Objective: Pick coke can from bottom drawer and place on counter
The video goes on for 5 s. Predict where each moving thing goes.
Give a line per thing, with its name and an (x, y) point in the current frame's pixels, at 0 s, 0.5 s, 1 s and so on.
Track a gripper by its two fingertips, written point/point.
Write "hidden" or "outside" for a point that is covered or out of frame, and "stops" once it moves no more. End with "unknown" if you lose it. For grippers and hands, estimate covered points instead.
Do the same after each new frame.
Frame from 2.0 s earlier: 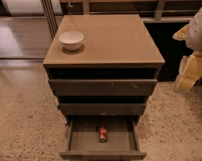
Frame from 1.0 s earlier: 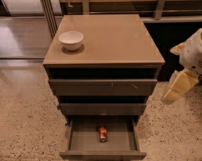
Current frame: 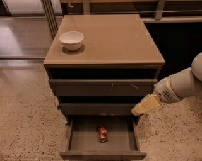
robot gripper with yellow fingers: (133, 112)/(146, 95) (126, 118)/(135, 108) (119, 123)/(125, 121) (118, 120)/(123, 122) (118, 121)/(122, 123) (114, 125)/(119, 127) (111, 130)/(115, 130) (108, 130)/(113, 131) (108, 131)/(112, 132) (104, 133)/(109, 133) (103, 132)/(107, 132)

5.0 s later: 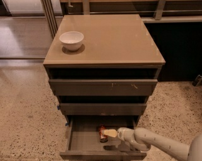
robot gripper with yellow fingers: (103, 132)/(107, 132) (102, 133)/(107, 133) (98, 132)/(103, 131) (96, 132)/(101, 131) (94, 131)/(100, 131) (94, 131)/(99, 131) (93, 132)/(98, 132) (92, 133)/(98, 132) (90, 133)/(97, 132) (94, 133)/(98, 132) (95, 133)/(98, 132)

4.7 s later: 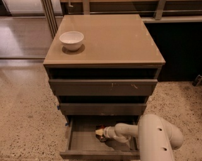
red coke can: (102, 134) (100, 134) (100, 135) (103, 135) (108, 137) (110, 138) (108, 137) (106, 137) (105, 137) (105, 134) (108, 125)
robot gripper with yellow fingers: (96, 132)/(98, 132) (95, 133)/(98, 132) (96, 134)/(98, 132) (100, 135)/(102, 133) (104, 137)/(107, 134) (105, 138)/(109, 135) (104, 138)/(108, 134) (101, 138)/(107, 132) (99, 138)/(107, 131) (99, 136)/(107, 128) (102, 128)/(112, 118)

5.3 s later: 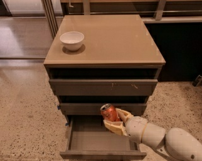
red coke can: (112, 118) (118, 101) (122, 86) (125, 82) (126, 72) (124, 60) (123, 47) (124, 43) (123, 45) (120, 44) (119, 42)
robot gripper with yellow fingers: (104, 122)/(116, 110) (110, 105)/(123, 94) (114, 89)/(129, 79) (116, 84)/(132, 75) (117, 74)/(133, 66) (116, 63)/(132, 53) (115, 51)/(132, 41) (117, 46)/(132, 38) (116, 47)/(130, 40) (114, 46)/(127, 39) (113, 44)/(126, 37)

